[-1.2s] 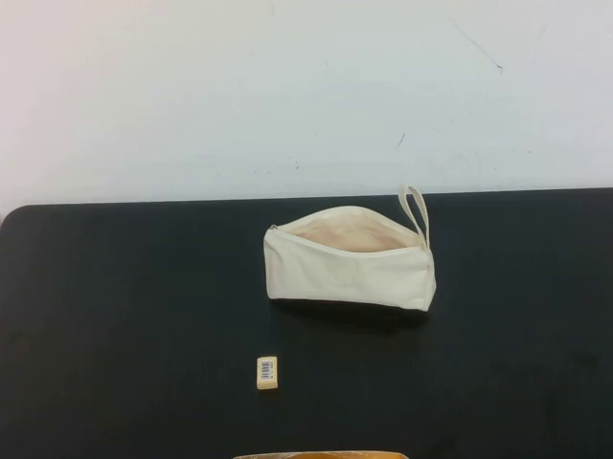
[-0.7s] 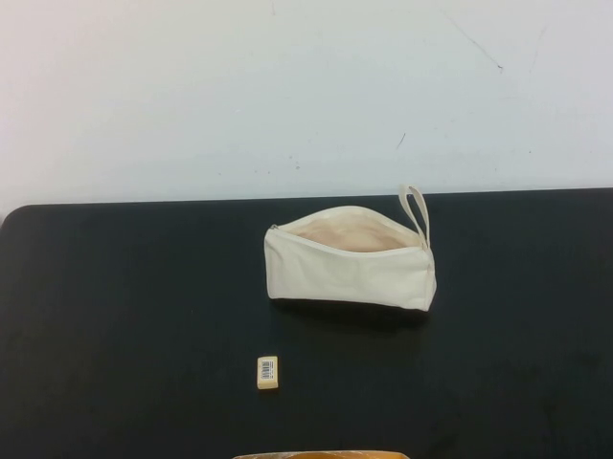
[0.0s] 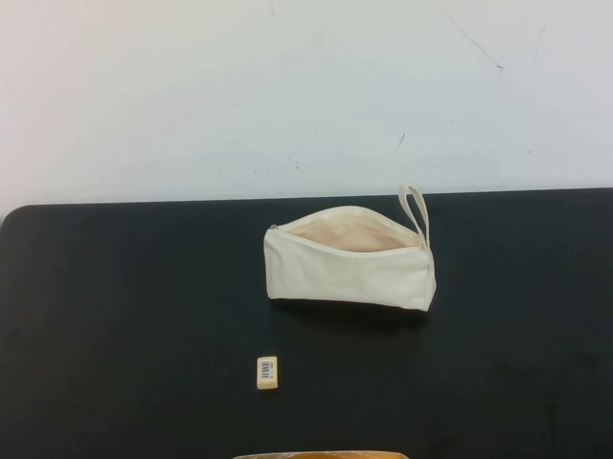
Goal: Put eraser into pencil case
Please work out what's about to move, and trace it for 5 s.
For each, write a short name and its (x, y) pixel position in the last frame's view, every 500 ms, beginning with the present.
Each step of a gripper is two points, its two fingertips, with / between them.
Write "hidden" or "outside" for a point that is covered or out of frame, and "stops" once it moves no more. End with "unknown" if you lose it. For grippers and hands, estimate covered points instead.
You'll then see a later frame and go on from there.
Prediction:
small yellow eraser with barcode: (267, 373) (267, 373) (267, 373) (267, 373) (267, 373) (267, 373) (267, 373) (267, 373) (265, 373) (266, 354) hidden
robot's left gripper: outside outside outside outside outside (142, 346)/(142, 346) (235, 352)/(235, 352) (246, 367)/(277, 373) (259, 368)/(288, 374) (255, 365)/(271, 370) (333, 216)/(349, 220)

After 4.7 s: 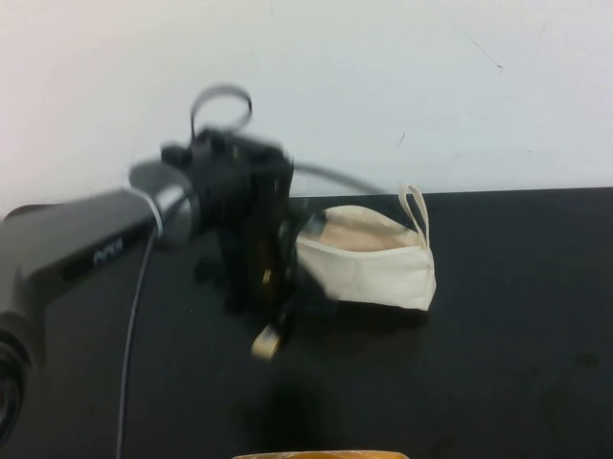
robot's left gripper: (265, 334)/(281, 340) (344, 195)/(360, 199) (335, 175)/(348, 179) (217, 13)/(218, 13) (163, 20)/(163, 20) (86, 35)/(86, 35) (46, 363)/(46, 363) outside outside outside outside

